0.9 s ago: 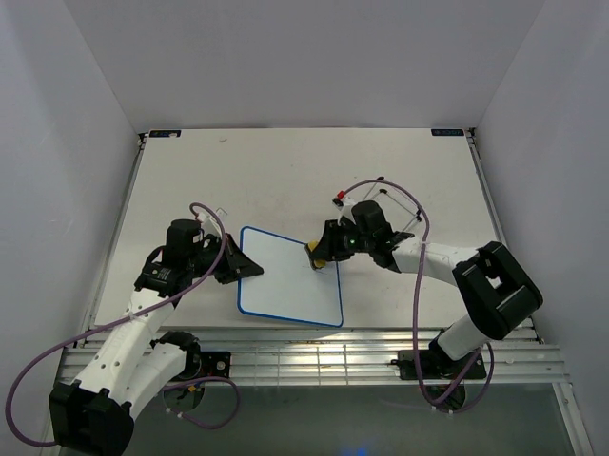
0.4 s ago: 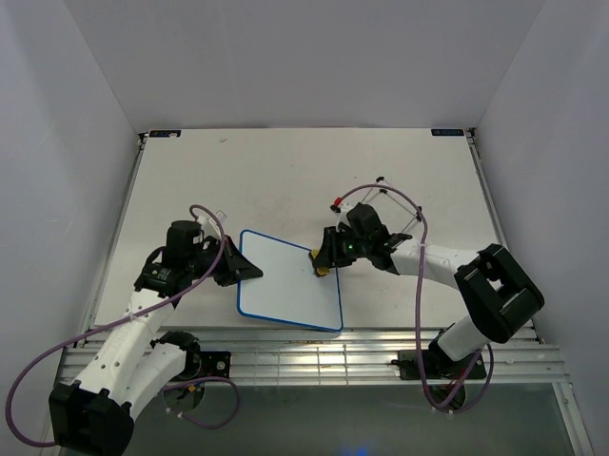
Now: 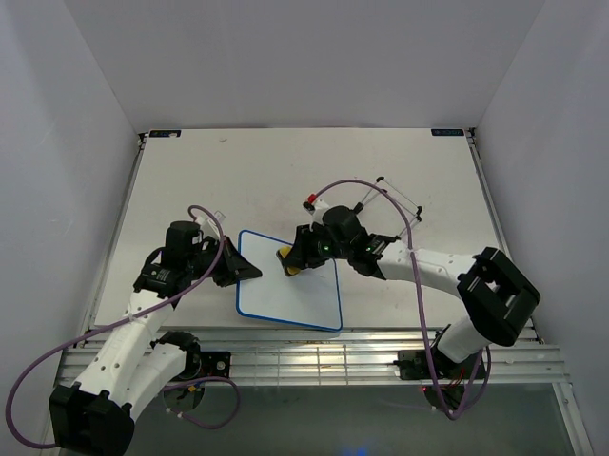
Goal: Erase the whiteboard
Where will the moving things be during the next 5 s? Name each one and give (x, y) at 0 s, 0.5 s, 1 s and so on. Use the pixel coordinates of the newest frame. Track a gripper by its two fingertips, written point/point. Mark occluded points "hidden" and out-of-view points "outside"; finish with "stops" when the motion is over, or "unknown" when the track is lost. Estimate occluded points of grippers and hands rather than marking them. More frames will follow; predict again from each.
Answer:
blue-framed whiteboard: (288, 282) (289, 281) (289, 280) (289, 282) (289, 282) (281, 265) (234, 223) (219, 211) (281, 235) (321, 266) (329, 286)
yellow bone-shaped eraser: (288, 261) (325, 270) (282, 261) (258, 253) (275, 245) (341, 240) (345, 274) (329, 267) hidden hidden hidden
robot's left gripper: (261, 273)/(261, 273) (262, 273)/(262, 273) (261, 272)/(261, 271) (261, 274)/(261, 274) (261, 273)/(261, 273) (256, 263)/(256, 263) (217, 236)/(217, 236) (199, 227)/(199, 227) (249, 233)/(249, 233) (284, 255)/(284, 255) (289, 267)/(289, 267)
robot's right gripper: (284, 263)/(290, 260) (326, 273)/(333, 273) (288, 265)/(294, 263) (248, 256)/(255, 252) (273, 248)/(279, 244) (334, 241)/(342, 239) (345, 273)/(354, 271) (316, 266)/(335, 262) (343, 229)/(373, 218) (372, 236)/(401, 212) (353, 275)/(360, 255)

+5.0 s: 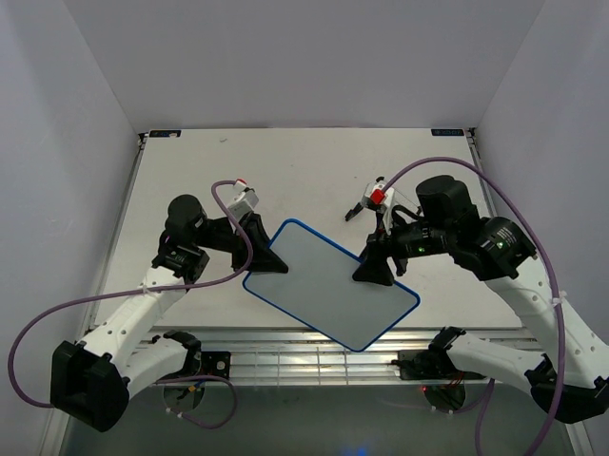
blue-framed whiteboard: (329, 287) (334, 277) (384, 242) (394, 216) (387, 202) (386, 203) (391, 202) (398, 202) stops
robot's left gripper: (289, 267)/(289, 267) (293, 247)/(290, 260) (243, 189)/(270, 192) (230, 241)/(257, 246) (240, 245)/(266, 251) (243, 246)/(269, 254) (244, 247)/(270, 255) (245, 247)/(270, 255) (241, 246)/(268, 253) (201, 220)/(232, 217) (158, 204)/(196, 200)
robot's right gripper: (352, 275)/(358, 258) (355, 264)/(356, 263) (397, 226)/(398, 225) (399, 200)/(400, 200) (392, 190)/(393, 189) (390, 190)/(390, 190) (389, 191)/(406, 181) (398, 195)/(422, 182) (400, 191)/(425, 179) (425, 186)/(460, 184) (442, 235)/(479, 237)

